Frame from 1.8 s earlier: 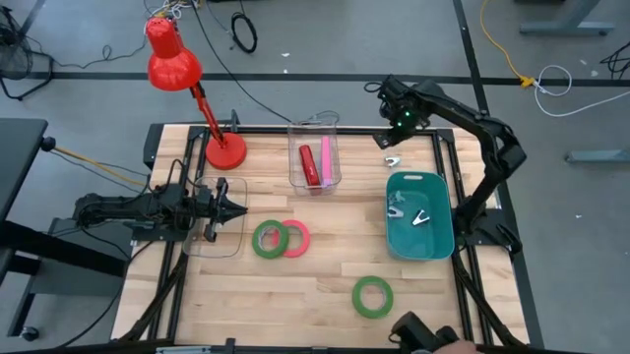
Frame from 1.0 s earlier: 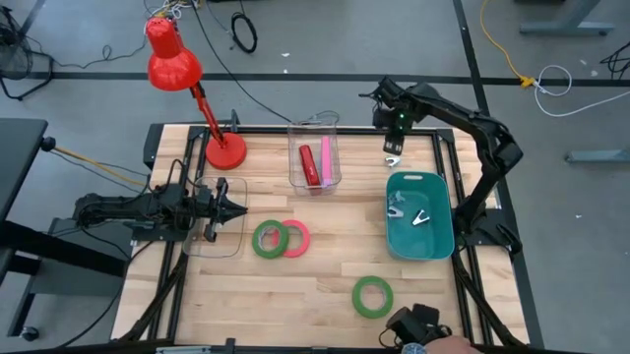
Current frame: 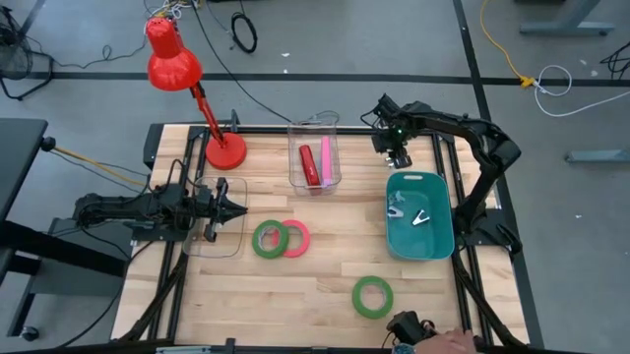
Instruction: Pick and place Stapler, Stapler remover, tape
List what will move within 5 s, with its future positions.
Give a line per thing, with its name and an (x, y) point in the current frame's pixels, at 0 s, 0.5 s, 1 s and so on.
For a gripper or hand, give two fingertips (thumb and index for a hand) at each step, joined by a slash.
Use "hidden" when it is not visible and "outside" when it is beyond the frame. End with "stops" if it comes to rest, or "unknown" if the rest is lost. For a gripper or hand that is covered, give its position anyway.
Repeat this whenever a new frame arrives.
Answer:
silver staple remover: (392, 161) (392, 161) (392, 161) (392, 161) (395, 151) (399, 150) (404, 163) (409, 175) (414, 184) (412, 195) (411, 197)
human hand: (415, 347)/(433, 336) (407, 345)/(425, 333) (407, 345)/(424, 333) (407, 345)/(424, 333) (434, 346)/(435, 333) (450, 346)/(442, 333) outside outside outside outside outside
robot's right gripper: (390, 156)/(387, 148) (391, 162)/(388, 155) (390, 160)/(389, 157) (390, 159)/(390, 159) (394, 150)/(394, 150) (395, 135)/(395, 135) (405, 149)/(405, 149) (411, 176)/(411, 176) (420, 186)/(420, 186) (421, 189)/(421, 185) (407, 179)/(407, 171)

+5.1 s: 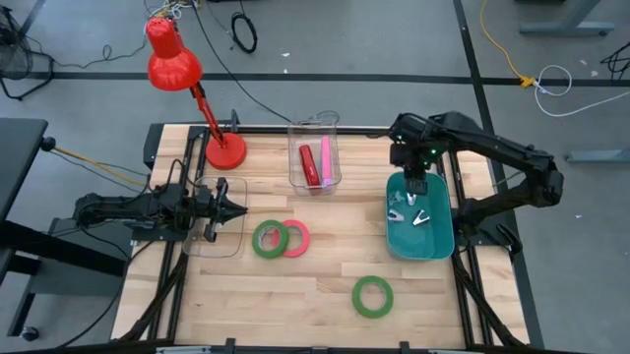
robot's right gripper: (405, 178)/(405, 170) (380, 181)/(380, 172) (359, 197)/(358, 185) (364, 234)/(357, 216) (368, 266)/(358, 246) (366, 285)/(354, 268) (369, 299)/(354, 285) (370, 291)/(356, 277) (372, 292)/(360, 276) (373, 292)/(363, 277) (368, 289)/(361, 279)

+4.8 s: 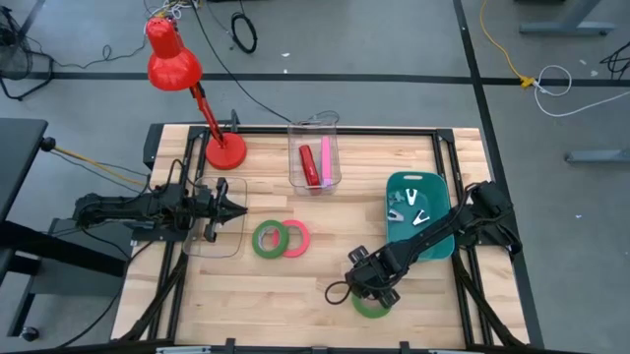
green tape roll: (372, 297) (373, 297) (372, 294) (367, 288) (350, 268) (333, 255) (318, 242) (310, 234) (311, 216) (313, 195) (316, 173)
robot's left gripper: (247, 211)/(246, 213) (247, 211)/(246, 213) (247, 211)/(246, 213) (247, 211)/(246, 213) (247, 211)/(246, 213) (247, 211)/(246, 213) (244, 208)/(244, 209) (226, 194)/(225, 196) (221, 181)/(221, 183) (241, 168)/(240, 170) (271, 174)/(269, 182)
robot's right gripper: (370, 290)/(361, 277) (367, 287)/(362, 281) (368, 286)/(364, 281) (360, 275)/(357, 269) (346, 255)/(344, 248) (331, 240)/(330, 234) (315, 228)/(314, 221) (309, 219)/(309, 213) (306, 206)/(306, 200) (307, 178)/(309, 172) (320, 154)/(322, 147)

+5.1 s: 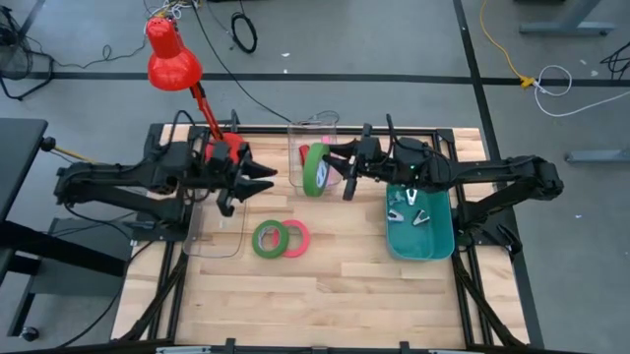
green tape roll: (316, 169) (316, 171) (316, 172) (316, 173) (316, 174) (316, 175) (315, 175) (315, 177) (307, 179) (288, 178) (269, 177)
robot's left gripper: (276, 173)/(273, 184) (298, 175)/(293, 195) (314, 177)/(309, 198) (314, 181)/(309, 197) (312, 185)/(310, 194) (312, 187)/(310, 194) (312, 187)/(310, 194) (312, 187)/(310, 194) (307, 190)/(304, 197) (287, 186)/(285, 193) (269, 191)/(267, 198)
robot's right gripper: (320, 153)/(323, 147) (320, 156)/(322, 149) (320, 157)/(322, 151) (320, 158)/(322, 151) (320, 158)/(322, 152) (320, 159)/(322, 153) (319, 162)/(322, 152) (321, 163)/(325, 149) (343, 159)/(344, 146) (349, 167)/(350, 158) (349, 165)/(350, 160)

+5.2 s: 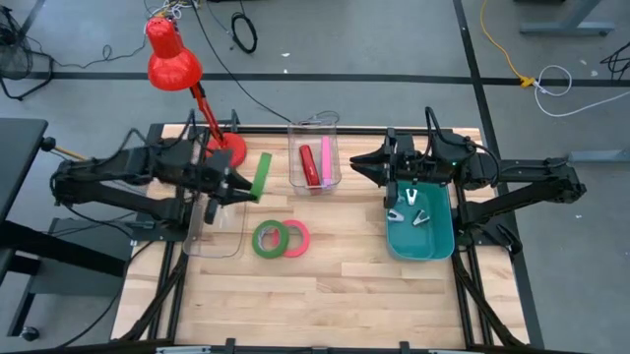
green tape roll: (261, 177) (234, 174) (221, 187) (219, 197) (223, 206) (226, 214) stops
robot's left gripper: (258, 189)/(256, 196) (231, 184)/(230, 191) (218, 197)/(218, 204) (218, 210)/(218, 216) (221, 217)/(221, 223) (220, 215)/(221, 223) (221, 213)/(222, 226) (254, 201)/(253, 214) (269, 203)/(266, 219) (276, 212)/(273, 232) (277, 217)/(274, 236)

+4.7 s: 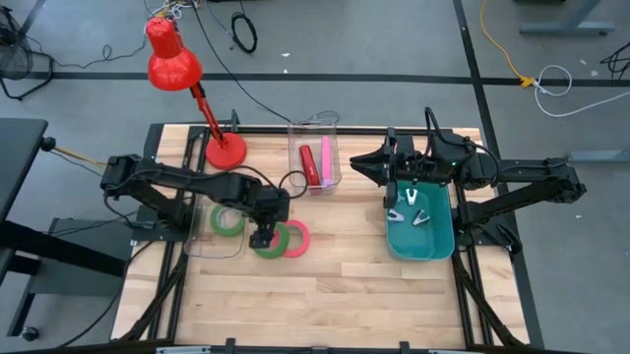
green tape roll: (271, 239) (271, 239) (271, 239) (271, 239) (271, 239) (271, 239) (273, 239) (276, 240) (282, 234) (274, 228) (250, 220)
robot's left gripper: (276, 217)/(274, 236) (274, 219)/(272, 238) (273, 216)/(270, 234) (275, 213)/(272, 232) (274, 219)/(271, 235) (273, 222)/(271, 233) (273, 224)/(272, 231) (282, 222)/(280, 229) (290, 214)/(289, 220) (284, 208)/(282, 214) (253, 197)/(252, 204)

